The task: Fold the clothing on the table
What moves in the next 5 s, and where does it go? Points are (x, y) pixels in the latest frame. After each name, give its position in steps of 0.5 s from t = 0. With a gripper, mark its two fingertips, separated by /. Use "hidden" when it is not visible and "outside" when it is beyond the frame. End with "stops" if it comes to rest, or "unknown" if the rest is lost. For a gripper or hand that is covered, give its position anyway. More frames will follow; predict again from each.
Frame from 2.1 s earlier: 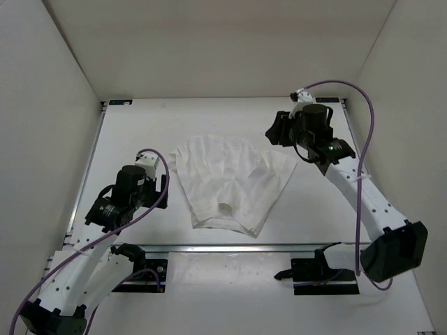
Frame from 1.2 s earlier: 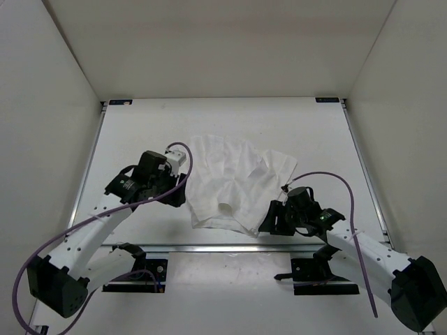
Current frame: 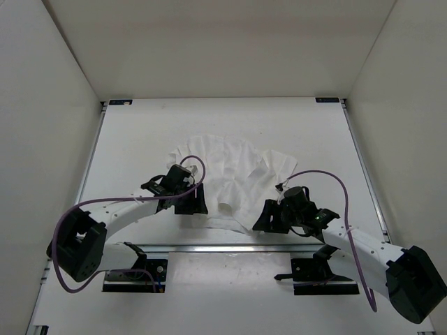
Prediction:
white pleated skirt: (231, 181) (231, 181) (231, 182) (230, 181) (228, 165) (232, 145) (229, 134) (225, 168) (225, 169) (223, 156) (220, 156)
robot's left gripper: (192, 212)/(207, 211) (199, 212)/(199, 212) (200, 212)/(200, 212) (199, 214)/(199, 214) (201, 172)/(201, 172) (205, 100)/(205, 100) (188, 168)/(188, 168) (187, 202)/(188, 201) (188, 208)/(189, 207) (186, 148)/(187, 147) (184, 125)/(186, 125)
robot's right gripper: (254, 229)/(263, 230) (254, 229)/(262, 230) (254, 228)/(263, 228) (257, 228)/(257, 228) (260, 181)/(260, 181) (259, 115)/(260, 115) (267, 157)/(267, 157) (263, 199)/(270, 201) (264, 211)/(264, 211) (265, 152)/(265, 152) (275, 130)/(276, 130)

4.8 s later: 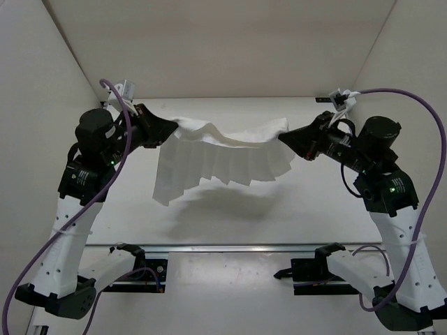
white pleated skirt: (219, 154) (221, 159) (223, 164) (225, 170) (227, 186) (228, 186) (228, 181) (231, 179) (233, 182) (231, 179) (229, 176)
robot's left gripper: (179, 116)/(181, 116) (193, 124)/(195, 123) (187, 137)/(189, 136) (187, 201)/(189, 200) (183, 208)/(184, 208) (181, 199)/(183, 198) (188, 179)/(189, 178) (187, 167)/(189, 166) (186, 176)/(187, 176) (189, 171)/(190, 170) (176, 155)/(188, 146)
robot's right gripper: (279, 134)/(279, 134) (260, 117)/(261, 117) (269, 132)/(269, 132) (265, 200)/(266, 201) (275, 218)/(275, 218) (274, 213)/(274, 213) (275, 182)/(276, 182) (281, 172)/(281, 172) (283, 189)/(283, 189) (274, 175)/(275, 175) (275, 154)/(282, 159)

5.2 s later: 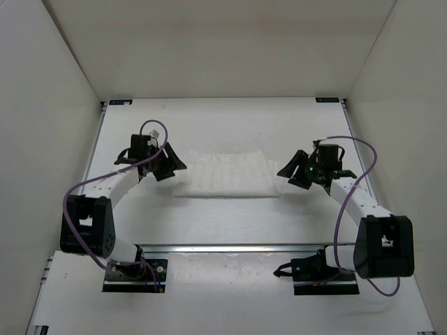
white pleated skirt: (228, 175) (228, 175) (228, 174) (228, 174) (227, 174) (226, 174) (236, 163) (247, 151) (243, 150) (236, 151) (230, 154)
robot's left gripper: (174, 174)/(186, 166) (171, 197)/(184, 189) (169, 202)/(183, 195) (169, 197)/(182, 189) (170, 196)/(181, 189) (169, 195)/(176, 189) (197, 168)/(197, 168) (208, 162)/(208, 162) (212, 164)/(212, 164) (212, 164)/(212, 164) (206, 173)/(213, 169)
robot's right gripper: (278, 175)/(287, 180) (271, 190)/(278, 196) (275, 192)/(275, 192) (276, 190)/(281, 195) (270, 186)/(271, 187) (270, 188)/(270, 189) (282, 178)/(282, 178) (294, 152)/(294, 152) (245, 135)/(245, 135) (214, 157)/(215, 158) (205, 146)/(210, 147)

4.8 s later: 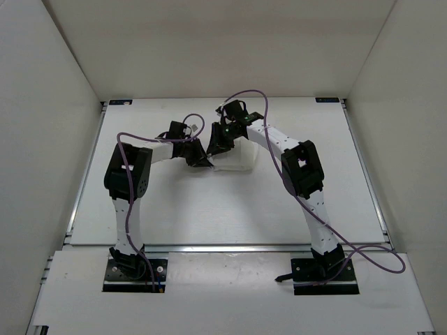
white pleated skirt: (233, 151) (226, 158) (222, 162) (220, 164) (219, 164) (219, 164) (219, 164) (219, 164) (219, 163) (216, 166) (215, 166)
robot's left gripper: (210, 167)/(212, 165) (201, 179)/(209, 173) (200, 181)/(209, 173) (193, 179)/(201, 170) (192, 184)/(196, 180) (199, 179)/(199, 178) (199, 179)/(200, 178) (199, 179)/(200, 178) (196, 180)/(204, 173) (190, 187)/(198, 179) (176, 187)/(184, 177)
robot's right gripper: (208, 154)/(210, 154) (214, 151)/(218, 151) (220, 159)/(225, 158) (222, 163)/(227, 163) (220, 166)/(225, 166) (205, 175)/(212, 173) (205, 174)/(205, 174) (198, 166)/(198, 166) (198, 170)/(198, 170) (196, 175)/(196, 175) (192, 180)/(196, 179)

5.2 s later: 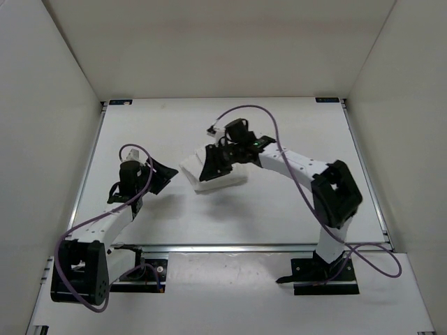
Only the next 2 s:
white pleated skirt: (215, 166) (215, 166) (216, 165) (226, 154) (227, 154)
robot's left gripper: (170, 180)/(178, 170) (170, 180)/(178, 170) (171, 182)/(180, 173) (173, 179)/(184, 169) (178, 172)/(194, 165)
robot's right gripper: (201, 179)/(205, 179) (219, 167)/(221, 168) (220, 167)/(224, 169) (229, 152)/(233, 154) (237, 132)/(241, 132)

